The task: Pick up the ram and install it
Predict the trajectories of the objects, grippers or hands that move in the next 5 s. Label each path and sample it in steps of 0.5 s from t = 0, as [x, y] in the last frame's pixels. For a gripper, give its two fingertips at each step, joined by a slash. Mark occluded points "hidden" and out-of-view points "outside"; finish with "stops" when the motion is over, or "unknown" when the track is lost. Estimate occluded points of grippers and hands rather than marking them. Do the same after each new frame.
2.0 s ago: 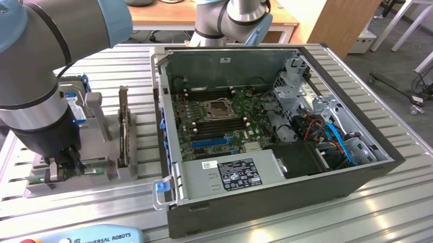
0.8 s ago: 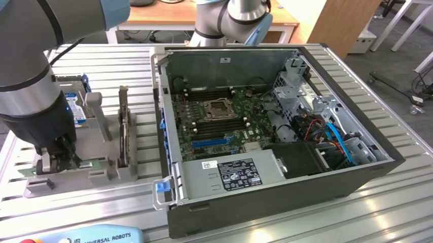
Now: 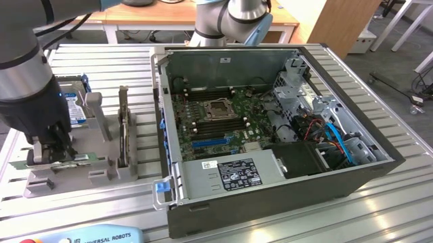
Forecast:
green RAM stick: [53, 161] [48, 155] [44, 149] [40, 143] [35, 136] [30, 130] [26, 125] [24, 121] [23, 118] stops
gripper: [68, 157]/[68, 158] [64, 151]/[64, 152] [60, 145]/[60, 146] [56, 139]/[56, 140] [52, 132]/[52, 133] [48, 126]/[48, 127] [45, 120]/[44, 121] [42, 115]/[41, 116] [39, 112]/[39, 113] stops

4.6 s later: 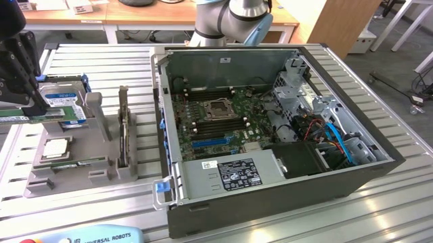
green RAM stick: [23, 116] [27, 116] [30, 115] [34, 115] [37, 114] [47, 114] [57, 114] [67, 113] [79, 112] [92, 111] [106, 110]
gripper: [39, 111]/[39, 112] [40, 111]/[39, 112] [43, 111]/[43, 112] [48, 111]/[48, 111] [56, 110]/[56, 111] [65, 109]/[65, 110] [76, 108]/[76, 109] [87, 108]/[87, 108] [99, 107]/[99, 108] [111, 106]/[111, 107] [124, 105]/[124, 106]

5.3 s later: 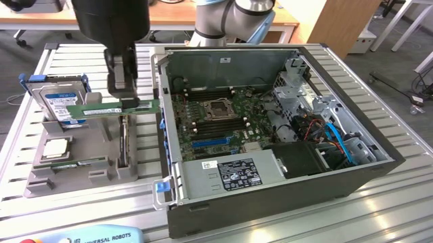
green RAM stick: [114, 109] [127, 108] [140, 107] [152, 106] [166, 105] [180, 104] [194, 103] [206, 102] [218, 101] [230, 100] [238, 99]
gripper: [132, 104]/[132, 105] [144, 103]/[144, 104] [156, 102]/[156, 103] [169, 101]/[169, 102] [182, 100]/[182, 101] [195, 99]/[195, 100] [208, 98]/[208, 99] [220, 97]/[220, 98] [232, 96]/[232, 97] [244, 95]/[244, 96] [255, 95]/[256, 95]

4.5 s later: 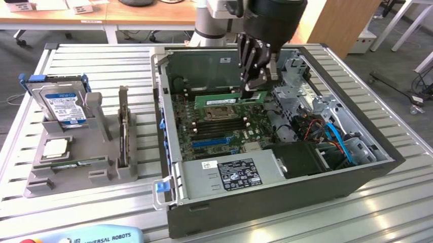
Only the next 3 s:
green RAM stick: [230, 100] [238, 99] [246, 98] [250, 97] [249, 94] [248, 92] [246, 89]
gripper: [244, 95]/[244, 96] [255, 95]/[256, 95] [264, 94]/[264, 95] [264, 94]/[264, 95] [263, 92]/[263, 92] [260, 88]/[261, 89] [258, 85]/[259, 85]

